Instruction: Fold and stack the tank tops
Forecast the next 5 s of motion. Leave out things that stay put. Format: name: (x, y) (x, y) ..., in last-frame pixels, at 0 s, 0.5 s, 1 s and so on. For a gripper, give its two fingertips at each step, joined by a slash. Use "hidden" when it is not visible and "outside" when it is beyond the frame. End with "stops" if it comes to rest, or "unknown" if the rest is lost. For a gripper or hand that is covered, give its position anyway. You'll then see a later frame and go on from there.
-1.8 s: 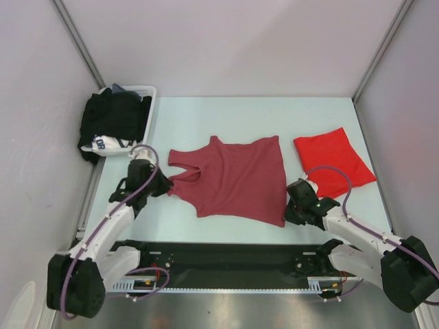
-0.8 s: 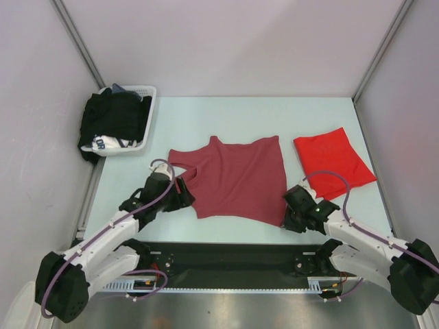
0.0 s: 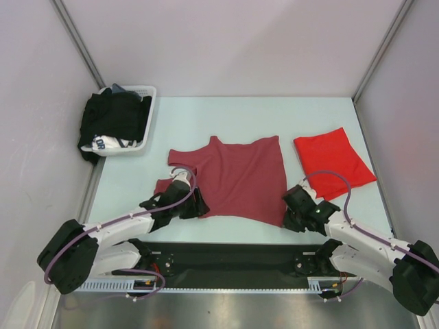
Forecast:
robot's left gripper: (197, 211)/(209, 209) (198, 214)/(201, 214) (202, 219)/(202, 219) (202, 218)/(202, 218) (203, 198)/(203, 198) (204, 190)/(204, 190) (204, 180)/(204, 180) (195, 175)/(208, 174) (178, 184)/(198, 181) (181, 196)/(199, 192) (185, 204)/(200, 200)
robot's right gripper: (283, 226)/(283, 226) (283, 225)/(283, 225) (289, 231)/(289, 231) (290, 223)/(290, 223) (291, 197)/(291, 197) (290, 185)/(290, 185) (290, 177)/(290, 177) (285, 169)/(293, 173) (288, 186)/(297, 190) (281, 195)/(287, 197) (291, 201)/(291, 201)

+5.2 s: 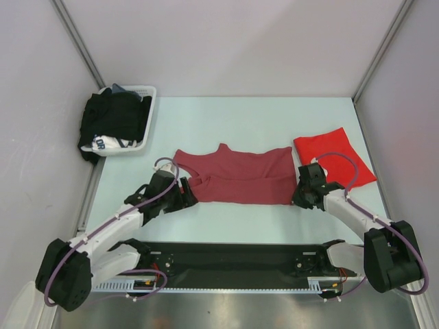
maroon tank top: (237, 178) (238, 178) (239, 178) (239, 178) (239, 178) (239, 178) (237, 182) (232, 192) (228, 195) stops
robot's left gripper: (180, 205)/(196, 200) (158, 210)/(176, 197) (157, 208)/(167, 188) (163, 207)/(171, 191) (167, 198)/(167, 198) (166, 191)/(166, 191) (158, 205)/(158, 205) (149, 211)/(149, 211) (147, 198)/(147, 198) (140, 204)/(152, 187) (161, 177)/(180, 163)
robot's right gripper: (294, 202)/(294, 202) (297, 202)/(297, 202) (296, 202)/(296, 202) (296, 202)/(296, 202) (296, 202)/(296, 202) (295, 202)/(295, 202) (291, 208)/(291, 208) (289, 222)/(290, 223) (289, 222)/(293, 224) (287, 220)/(291, 222) (289, 195)/(294, 197)

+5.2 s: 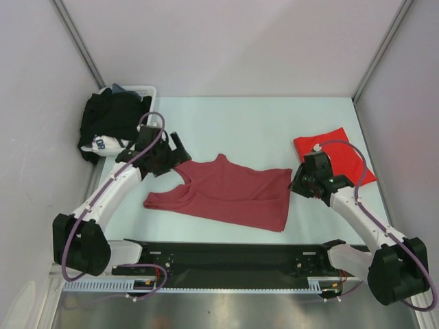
maroon tank top: (228, 195) (228, 195) (228, 195) (228, 195) (228, 195) (228, 195) (228, 195) (226, 193) (223, 188) stops
robot's left gripper: (170, 169)/(190, 158) (195, 148)/(214, 144) (214, 143)/(228, 142) (220, 160)/(228, 160) (215, 157)/(224, 156) (219, 155)/(226, 154) (222, 154)/(222, 154) (217, 152)/(217, 152) (212, 149)/(212, 149) (209, 147)/(209, 147) (206, 153)/(206, 153)
robot's right gripper: (290, 188)/(294, 190) (289, 180)/(293, 182) (291, 173)/(295, 174) (291, 171)/(295, 173) (288, 171)/(293, 174) (287, 170)/(292, 172) (285, 169)/(292, 172) (285, 167)/(290, 169) (287, 160)/(287, 160) (288, 159)/(288, 159) (288, 164)/(288, 164)

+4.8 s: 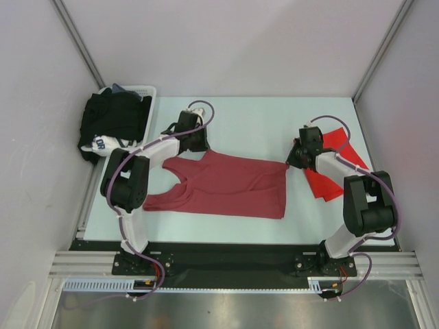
maroon tank top: (222, 186) (222, 193) (222, 197) stops
robot's left gripper: (209, 148)/(209, 148) (204, 160)/(204, 160) (198, 182)/(198, 182) (197, 196)/(197, 196) (191, 201)/(199, 201) (182, 192)/(200, 192) (161, 188)/(181, 180) (171, 166)/(190, 157) (172, 163)/(189, 154) (178, 166)/(178, 166) (169, 177)/(169, 177)
robot's right gripper: (288, 162)/(288, 162) (287, 169)/(287, 169) (283, 191)/(283, 191) (283, 204)/(283, 204) (279, 209)/(289, 212) (276, 192)/(292, 197) (283, 192)/(283, 192) (289, 192)/(289, 192) (289, 192)/(289, 192) (289, 192)/(289, 192) (289, 195)/(289, 195)

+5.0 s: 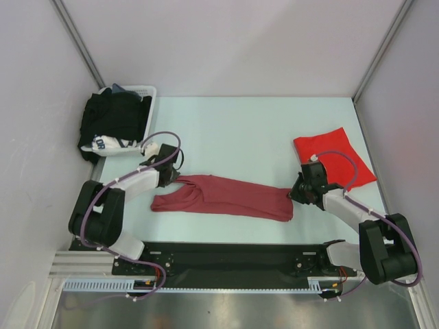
maroon tank top: (224, 197) (224, 197) (224, 197) (226, 197) (226, 197) (227, 197) (232, 197) (235, 189) (227, 170) (222, 165) (222, 164)
robot's left gripper: (169, 177)/(169, 177) (162, 173)/(164, 171) (145, 189)/(160, 171) (144, 198)/(161, 181) (159, 215)/(171, 196) (162, 206)/(170, 185) (170, 186)/(172, 180) (179, 164)/(179, 164) (210, 118)/(210, 118) (214, 117)/(227, 106) (181, 107)/(200, 97)
robot's right gripper: (289, 195)/(289, 195) (289, 195)/(289, 195) (290, 196)/(290, 196) (290, 190)/(302, 196) (280, 175)/(292, 179) (269, 178)/(282, 180) (270, 180)/(282, 182) (274, 183)/(287, 185) (252, 199)/(266, 199) (237, 207)/(250, 207) (241, 205)/(251, 205)

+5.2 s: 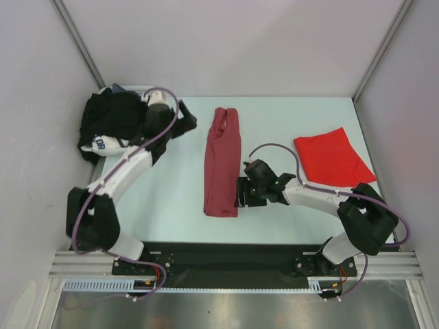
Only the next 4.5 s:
robot's left gripper: (176, 128)/(195, 119) (179, 184)/(199, 181) (185, 211)/(204, 210) (195, 213)/(211, 212) (198, 214)/(209, 213) (198, 214)/(209, 211) (193, 214)/(205, 211) (191, 214)/(203, 211) (190, 215)/(201, 213) (193, 216)/(203, 214)
robot's right gripper: (235, 206)/(248, 205) (234, 211)/(238, 210) (237, 220)/(245, 219) (244, 221)/(244, 221) (244, 221)/(244, 221) (240, 220)/(246, 220) (245, 218)/(253, 218) (235, 215)/(244, 214) (235, 218)/(240, 216) (242, 216)/(242, 216)

